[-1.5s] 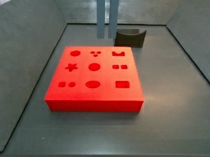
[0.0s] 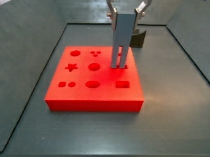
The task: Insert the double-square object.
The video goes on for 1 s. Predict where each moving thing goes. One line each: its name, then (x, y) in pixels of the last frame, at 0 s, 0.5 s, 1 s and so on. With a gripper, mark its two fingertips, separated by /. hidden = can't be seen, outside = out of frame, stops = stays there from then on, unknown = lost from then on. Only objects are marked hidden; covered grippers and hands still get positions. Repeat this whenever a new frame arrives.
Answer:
blue-gray two-pronged block: (123, 39) (125, 39) (124, 45)
robot gripper: (114, 30)/(135, 30) (116, 30)/(138, 30) (115, 36)/(136, 36)

